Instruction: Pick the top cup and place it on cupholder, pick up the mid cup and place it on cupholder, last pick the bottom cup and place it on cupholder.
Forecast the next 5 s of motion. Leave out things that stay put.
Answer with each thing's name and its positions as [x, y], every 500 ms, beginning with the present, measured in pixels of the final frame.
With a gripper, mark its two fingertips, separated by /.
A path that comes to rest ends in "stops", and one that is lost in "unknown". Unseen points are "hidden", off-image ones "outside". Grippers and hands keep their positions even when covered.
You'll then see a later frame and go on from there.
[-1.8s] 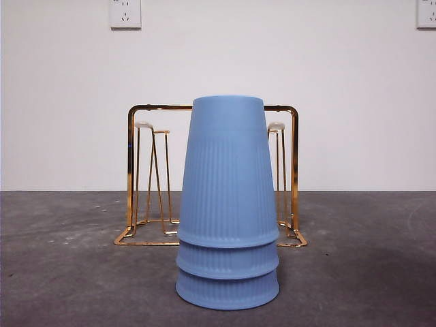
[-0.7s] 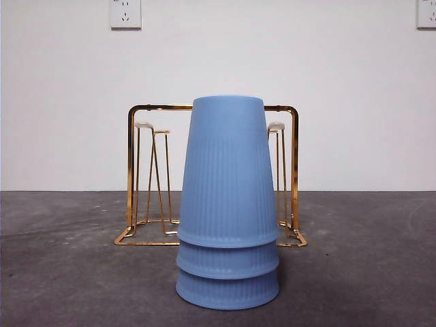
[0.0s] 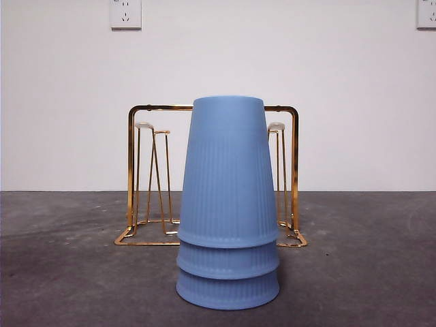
blue ribbed cup: [228, 174] [228, 174] [228, 174] [228, 174] [228, 174] [229, 174] [226, 137] [233, 31] [275, 43] [272, 146] [272, 159]
right gripper: outside outside [253, 0]/[294, 30] [207, 74]/[260, 94] [196, 106]/[256, 120] [198, 123]/[259, 129] [195, 89]/[253, 98] outside [254, 5]/[300, 14] [249, 113]/[292, 114] [250, 95]/[295, 102]

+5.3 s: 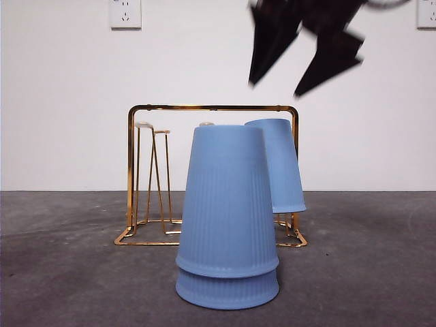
blue ribbed cup: [228, 204] [228, 204] [228, 204] [228, 204] [228, 204] [227, 202] [224, 195] [213, 112] [162, 29] [130, 60] [136, 132]
left gripper: outside outside outside outside [189, 114]/[248, 84] [199, 140]/[261, 133] [198, 134]/[252, 134] [182, 69]/[234, 61] [125, 1]/[174, 0] [100, 19]/[147, 16] [113, 93]/[158, 93]
right gripper: [251, 84]/[297, 95] [321, 0]/[357, 1] [368, 0]/[395, 39] stops

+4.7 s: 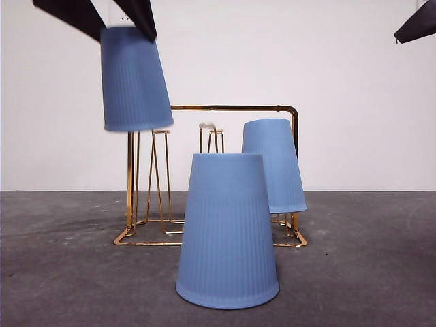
blue ribbed cup: [134, 81] [138, 163] [140, 165] stops
blue ribbed cup: [228, 234] [228, 234] [228, 234] [228, 234] [228, 234] [228, 234] [228, 234] [227, 233] [224, 199] [212, 55] [209, 80]
left gripper: [106, 42]/[153, 39] [118, 123]/[161, 125] [107, 102]/[155, 97] [99, 87]/[151, 78] outside outside outside outside outside outside outside
right gripper: [370, 0]/[397, 39] [370, 0]/[397, 39] [370, 0]/[397, 39] [360, 0]/[389, 40] [326, 0]/[360, 52] [257, 38]/[306, 88] [204, 94]/[266, 132] [193, 172]/[259, 180] [195, 147]/[251, 151] [189, 12]/[241, 27] [189, 42]/[234, 51]

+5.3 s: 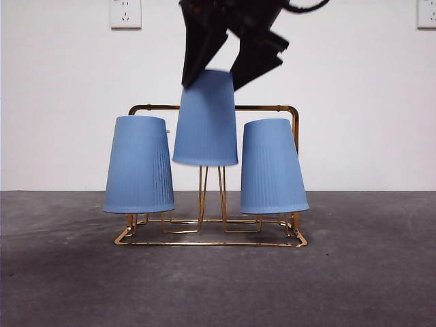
blue ribbed cup: [206, 119] [209, 158] [209, 165] stops
right gripper: [185, 86]/[229, 91] [186, 126]/[230, 126] [185, 132]/[231, 135] [186, 123]/[232, 128] [212, 45]/[254, 60] [259, 0]/[298, 22] [304, 0]/[342, 27] [309, 0]/[347, 36] [296, 0]/[333, 19] stops

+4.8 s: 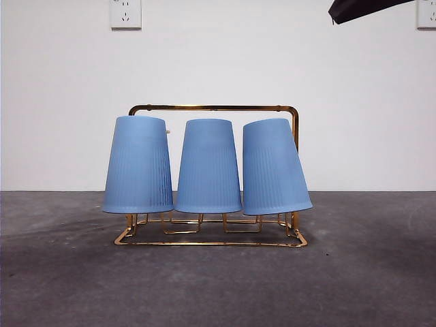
right gripper: [296, 0]/[332, 18] [296, 0]/[332, 18] [296, 0]/[331, 17] [296, 0]/[331, 17] [296, 0]/[331, 17] [297, 0]/[332, 17] [319, 0]/[354, 19] outside outside outside outside

